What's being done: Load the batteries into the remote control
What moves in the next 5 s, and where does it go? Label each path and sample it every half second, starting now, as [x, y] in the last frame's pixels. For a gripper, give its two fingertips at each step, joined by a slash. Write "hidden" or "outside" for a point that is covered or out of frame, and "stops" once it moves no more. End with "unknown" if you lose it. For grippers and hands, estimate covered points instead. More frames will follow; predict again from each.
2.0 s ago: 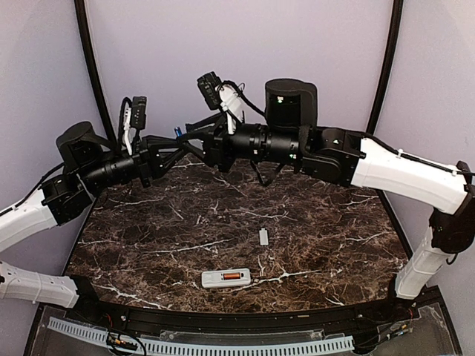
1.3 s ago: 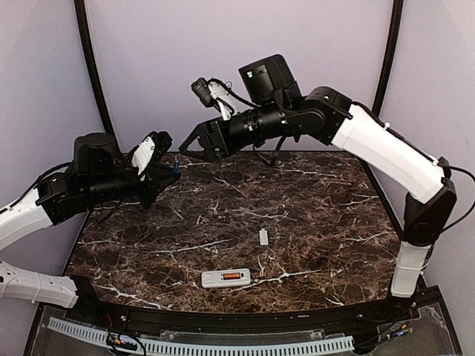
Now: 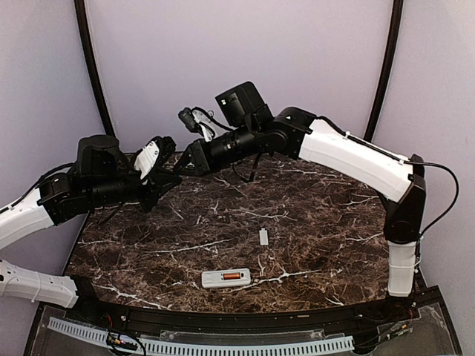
blue battery: [177, 175] [177, 178] [203, 195] [243, 237] [246, 253] [251, 255] [253, 254] [255, 253] [258, 253] [246, 254] [232, 275]
robot's left gripper: [179, 178]/[181, 180] [178, 180]/[180, 185] [169, 181]/[182, 201] [192, 237]/[195, 261] [202, 267]/[201, 289] [203, 268]/[204, 292] [211, 277]/[210, 297] [216, 274]/[216, 295] [218, 265]/[223, 290] [198, 267]/[213, 287] [199, 275]/[213, 295]
robot's right gripper: [175, 171]/[180, 170] [179, 173]/[181, 173] [207, 188]/[208, 188] [251, 231]/[253, 231] [247, 249]/[248, 249] [254, 251]/[256, 251] [251, 246]/[252, 246] [255, 243]/[256, 243] [262, 246]/[263, 245] [248, 249]/[249, 249] [235, 268]/[236, 268]

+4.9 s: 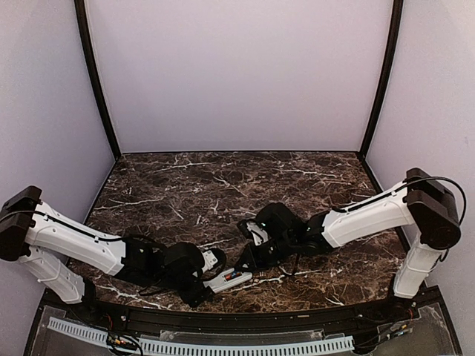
robot's left gripper: [199, 275]/[213, 295] [199, 277]/[213, 297] [203, 277]/[217, 296] [210, 280]/[220, 295] [211, 280]/[221, 295] [211, 280]/[221, 295] [212, 280]/[221, 294] stops

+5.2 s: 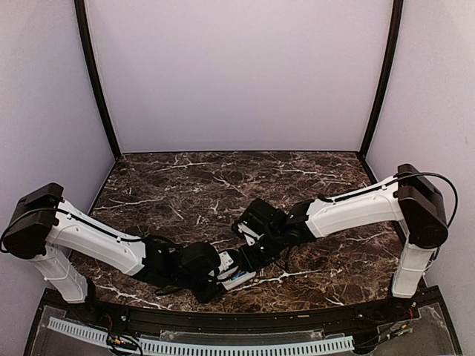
robot's right gripper: [241, 268]/[242, 268] [239, 269]/[240, 269] [238, 269]/[241, 268] [239, 265]/[244, 263] [242, 267]/[246, 265] [244, 270]/[248, 269] [245, 270]/[250, 269] [246, 265]/[252, 264] [245, 269]/[250, 267] stops

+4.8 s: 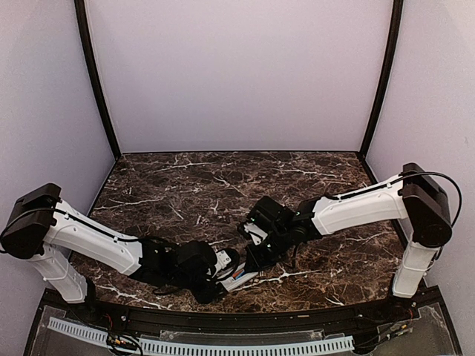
robot's right gripper: [246, 270]/[248, 270] [247, 266]/[252, 265] [246, 267]/[249, 266] [246, 270]/[246, 270] [245, 270]/[246, 270] [244, 271]/[249, 269] [246, 265]/[249, 264] [243, 266]/[243, 266] [244, 269]/[244, 269] [252, 234]/[259, 232] [260, 225]/[269, 214]

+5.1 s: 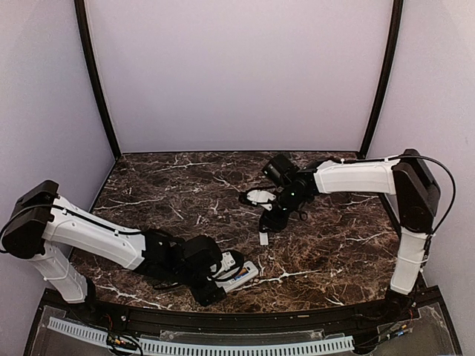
white battery cover: [263, 237] [264, 237] [262, 237] [261, 238] [261, 233] [251, 217] [229, 214] [218, 216] [217, 213] [213, 212] [209, 206]
robot's left gripper: [214, 277]/[225, 297] [203, 258]/[216, 280] [199, 259]/[212, 280] [197, 258]/[211, 280] [194, 255]/[209, 276] [200, 245]/[217, 264] [207, 227]/[226, 244] [202, 215]/[217, 225] [202, 212]/[215, 220] [218, 217]/[219, 218] [207, 213]/[208, 214]
robot's right gripper: [262, 230]/[266, 217] [265, 228]/[265, 217] [263, 231]/[263, 225] [262, 231]/[262, 230] [264, 229]/[264, 229] [256, 206]/[256, 206] [227, 202]/[227, 202] [220, 205]/[220, 205] [222, 201]/[222, 201] [219, 201]/[219, 201] [221, 209]/[227, 190]

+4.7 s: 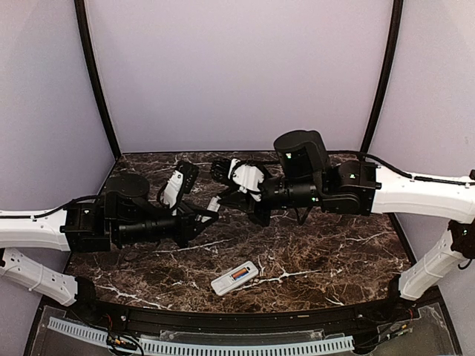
white battery cover: [211, 210] [207, 203] [205, 197] [203, 193] [209, 199] [209, 199] [210, 200] [212, 195] [220, 195] [250, 197] [267, 199]
robot's left gripper: [216, 215]/[217, 215] [203, 209]/[203, 209] [202, 191]/[202, 192] [199, 187]/[199, 187] [204, 192]/[204, 192] [204, 193]/[204, 193] [205, 193]/[205, 194] [204, 192]/[206, 196] [192, 186]/[204, 203] [207, 244]/[225, 273] [209, 271]/[226, 297]
robot's right gripper: [219, 202]/[220, 198] [228, 189]/[240, 172] [222, 193]/[235, 182] [231, 205]/[232, 175] [210, 205]/[212, 183] [210, 205]/[211, 194] [213, 204]/[213, 196] [213, 202]/[214, 194] [230, 199]/[231, 192] [266, 203]/[268, 197] [273, 205]/[275, 198]

